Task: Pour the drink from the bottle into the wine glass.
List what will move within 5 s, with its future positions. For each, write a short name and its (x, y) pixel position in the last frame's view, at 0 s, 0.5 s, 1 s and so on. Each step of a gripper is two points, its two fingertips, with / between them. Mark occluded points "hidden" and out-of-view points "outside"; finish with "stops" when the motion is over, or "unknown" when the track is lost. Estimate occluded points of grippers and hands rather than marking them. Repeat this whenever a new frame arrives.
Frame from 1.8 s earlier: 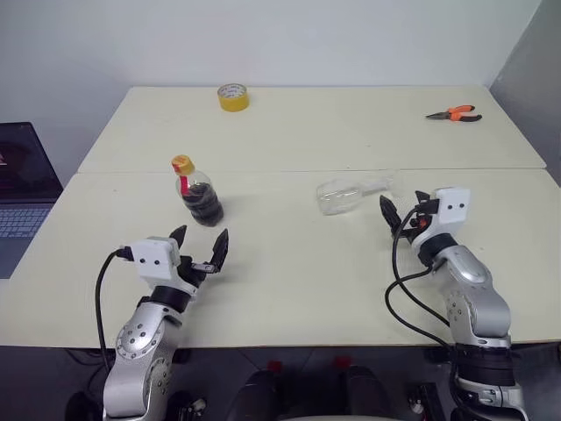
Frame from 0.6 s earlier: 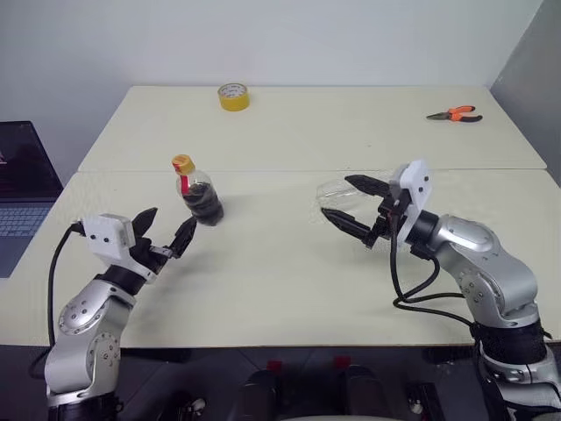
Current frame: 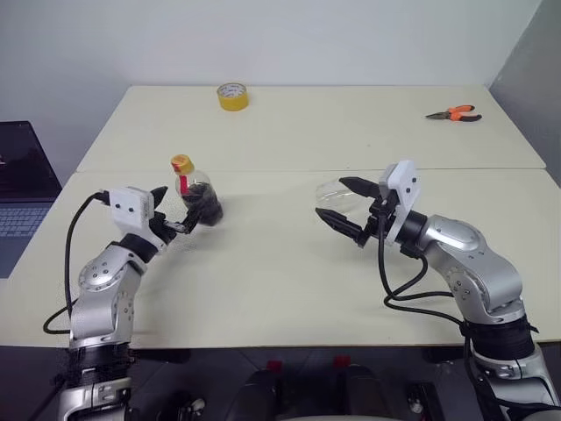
plastic bottle of dark drink: (199, 193) (199, 193) (204, 194) (273, 211) (274, 210) (275, 210) (274, 208) (284, 218) (292, 228) (285, 219) (280, 217)
yellow bottle cap: (182, 164) (182, 164) (190, 166) (269, 182) (270, 179) (272, 179) (271, 177) (282, 189) (290, 202) (281, 192) (274, 189)
left gripper: (167, 187)/(207, 195) (187, 187)/(224, 194) (192, 189)/(223, 193) (262, 211)/(290, 220) (263, 210)/(291, 218) (264, 210)/(292, 219) (262, 210)/(289, 218) (267, 219)/(292, 231) (276, 227)/(300, 239) (269, 221)/(294, 233) (265, 218)/(290, 229)
right gripper: (315, 209)/(338, 179) (316, 208)/(341, 179) (309, 196)/(335, 166) (245, 185)/(273, 150) (241, 186)/(269, 156) (256, 183)/(280, 161) (256, 179)/(267, 167) (272, 200)/(273, 181) (283, 215)/(279, 195) (279, 218)/(273, 175) (259, 177)/(277, 138)

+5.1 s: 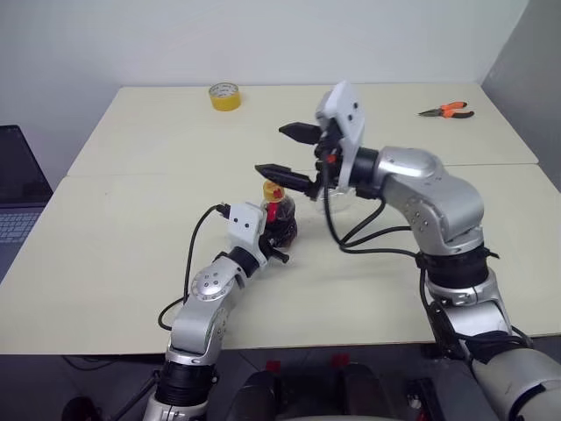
yellow bottle cap: (273, 189) (275, 187) (276, 185) (279, 183) (279, 182) (279, 181) (281, 181) (275, 177) stops
right gripper: (255, 167)/(279, 130) (243, 175)/(272, 144) (238, 179)/(269, 151) (244, 177)/(275, 152) (252, 180)/(283, 157) (259, 182)/(290, 160) (276, 193)/(305, 168) (283, 200)/(307, 171) (259, 181)/(288, 155) (243, 173)/(273, 151) (240, 168)/(273, 149)

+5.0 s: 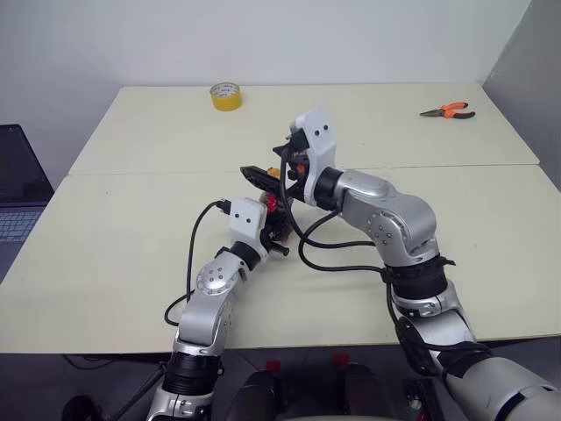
plastic bottle of dark drink: (276, 208) (276, 208) (280, 208) (281, 208) (282, 209) (284, 209) (290, 210) (297, 213) (295, 213) (286, 211) (277, 210)
yellow bottle cap: (274, 175) (274, 175) (279, 175) (281, 176) (283, 176) (286, 176) (295, 178) (305, 185) (302, 187) (288, 184) (274, 182)
left gripper: (264, 211)/(289, 221) (264, 211)/(289, 221) (267, 212)/(292, 223) (268, 213)/(293, 223) (269, 214)/(294, 224) (271, 214)/(295, 225) (277, 215)/(300, 226) (284, 216)/(307, 228) (282, 216)/(305, 228) (273, 214)/(297, 224) (264, 211)/(289, 221)
right gripper: (240, 168)/(273, 149) (245, 168)/(277, 150) (249, 168)/(280, 151) (255, 171)/(283, 154) (261, 173)/(285, 158) (267, 174)/(283, 162) (277, 179)/(287, 167) (288, 190)/(294, 174) (284, 190)/(292, 169) (266, 178)/(283, 150) (247, 166)/(273, 132)

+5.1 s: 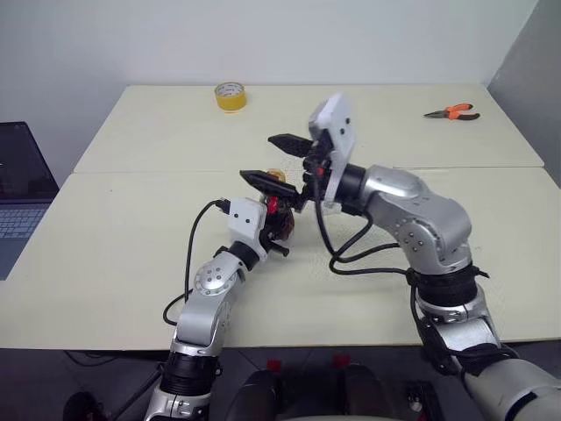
plastic bottle of dark drink: (277, 208) (279, 208) (280, 208) (287, 210) (287, 211) (284, 210) (281, 209) (279, 209) (281, 208) (281, 210) (216, 194)
yellow bottle cap: (275, 177) (276, 178) (280, 177) (290, 177) (290, 179) (288, 178) (285, 177) (283, 176) (287, 172) (295, 153) (429, 196)
left gripper: (264, 211)/(289, 221) (265, 211)/(290, 222) (267, 212)/(292, 223) (273, 215)/(297, 225) (273, 217)/(297, 227) (270, 216)/(295, 227) (268, 215)/(292, 226) (266, 215)/(290, 225) (269, 215)/(292, 226) (268, 216)/(292, 226) (203, 204)/(231, 209)
right gripper: (239, 172)/(267, 139) (238, 175)/(270, 150) (248, 168)/(280, 147) (271, 174)/(301, 151) (279, 180)/(309, 157) (272, 179)/(302, 156) (265, 179)/(295, 156) (259, 181)/(289, 158) (269, 173)/(286, 159) (274, 153)/(286, 144) (416, 191)/(432, 189)

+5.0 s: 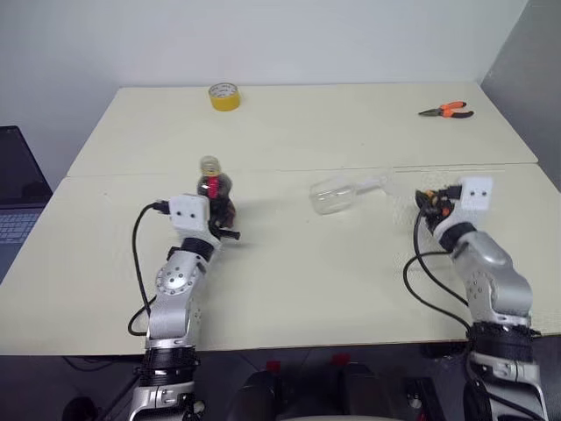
plastic bottle of dark drink: (216, 194) (194, 200) stops
yellow bottle cap: (429, 196) (430, 221) (430, 221) (430, 221) (430, 221) (430, 221) (430, 221) (431, 223) (431, 223) (431, 223) hidden
clear wine glass: (350, 193) (350, 193) (350, 193) (350, 193) (350, 193) (350, 193) (350, 193) (352, 193) (354, 190) (353, 187) (317, 173)
left gripper: (203, 204)/(231, 209) (182, 210)/(212, 212) (179, 214)/(212, 216) (176, 221)/(212, 221) (175, 227)/(214, 226) (193, 247)/(231, 253) (259, 246)/(290, 271) (257, 245)/(288, 270) (259, 249)/(290, 275) stops
right gripper: (416, 191)/(432, 189) (415, 216)/(435, 213) (411, 210)/(440, 208) (409, 206)/(443, 203) (408, 202)/(446, 198) (412, 196)/(447, 186) (379, 189)/(398, 153) (366, 202)/(375, 168) (368, 196)/(373, 177) (369, 191)/(370, 184) (328, 189)/(334, 183)

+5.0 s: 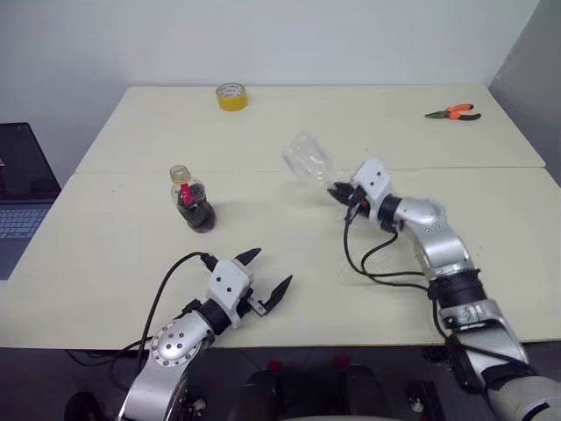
plastic bottle of dark drink: (193, 200) (193, 200) (197, 201) (198, 202) (198, 202) (198, 202) (199, 201) (200, 201) (207, 196) stops
clear wine glass: (317, 173) (293, 180) (321, 189) (327, 192) (330, 193) (335, 190) (338, 190) (337, 190) (347, 189) stops
left gripper: (261, 248)/(293, 275) (262, 248)/(293, 275) (263, 246)/(293, 272) (264, 245)/(294, 271) (262, 244)/(292, 270) (261, 243)/(291, 269) (242, 240)/(275, 263) (194, 235)/(234, 248) (174, 225)/(216, 232) (173, 209)/(215, 214) (187, 201)/(224, 209)
right gripper: (328, 189)/(334, 183) (299, 199)/(306, 194) (318, 206)/(326, 202) (323, 209)/(331, 205) (323, 210)/(332, 206) (323, 231)/(336, 220) (333, 242)/(357, 219) (366, 255)/(380, 220) (345, 253)/(354, 208) (342, 250)/(352, 206) (339, 251)/(350, 207)

